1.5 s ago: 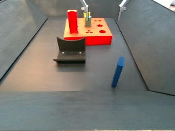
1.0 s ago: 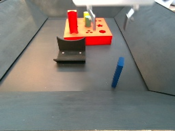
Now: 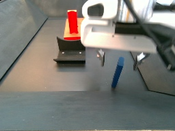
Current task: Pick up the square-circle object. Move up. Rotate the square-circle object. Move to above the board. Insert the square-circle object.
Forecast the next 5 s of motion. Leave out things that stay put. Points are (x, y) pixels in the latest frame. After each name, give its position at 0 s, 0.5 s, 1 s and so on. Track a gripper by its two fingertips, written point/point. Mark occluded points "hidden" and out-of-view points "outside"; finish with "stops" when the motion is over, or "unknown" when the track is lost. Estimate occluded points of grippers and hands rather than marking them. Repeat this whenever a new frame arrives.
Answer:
blue two-pronged square-circle peg: (118, 72) (118, 72) (118, 73) (119, 73) (119, 72) (121, 64) (120, 45) (116, 19) (115, 6) (115, 3) (114, 3)
gripper: (105, 64)/(133, 68) (105, 70)/(132, 75) (110, 69)/(126, 72) (114, 70)/(126, 72) (113, 69)/(125, 71) (114, 62)/(127, 65) (113, 43)/(125, 45) (110, 18)/(122, 20) outside outside/(121, 0) outside/(119, 1)

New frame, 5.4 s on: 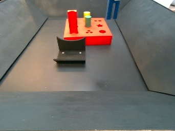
blue two-pronged square-circle peg: (114, 3) (113, 3) (113, 3) (113, 3) (114, 3) (114, 8) (113, 12) (112, 19) (110, 31) (108, 42) (107, 44)
gripper: outside/(118, 0) outside/(115, 0) outside outside outside outside (120, 1)/(109, 1) (117, 18)/(107, 18) (114, 32)/(105, 33) (112, 43)/(104, 43) (118, 38)/(98, 37)

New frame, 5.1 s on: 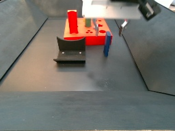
gripper: (118, 35)/(98, 35) (121, 26)/(100, 26) (119, 24)/(101, 28) (116, 23)/(103, 29) (113, 22)/(107, 30) (110, 22)/(111, 31) (106, 22)/(115, 31) (103, 22)/(118, 30) (101, 23)/(120, 29) (99, 25)/(121, 27) (100, 26)/(121, 27)

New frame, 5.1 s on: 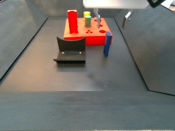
blue two-pronged square-circle peg: (107, 44) (107, 44) (109, 42) (113, 31) (118, 16) (122, 3) (124, 0) hidden hidden hidden hidden
gripper: (100, 28)/(121, 28) (99, 39)/(119, 39) (104, 43)/(113, 43) (108, 32)/(117, 32) (112, 17)/(123, 17) outside outside outside outside outside outside

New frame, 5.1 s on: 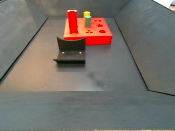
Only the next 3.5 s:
blue two-pronged square-circle peg: hidden (99, 0) (100, 0) (99, 2) (100, 4) (101, 8) (100, 11) (99, 11)
gripper: outside outside outside outside/(99, 1) (100, 3)/(101, 4) (98, 9)/(99, 11) (99, 10)/(100, 12) (98, 10)/(98, 12)

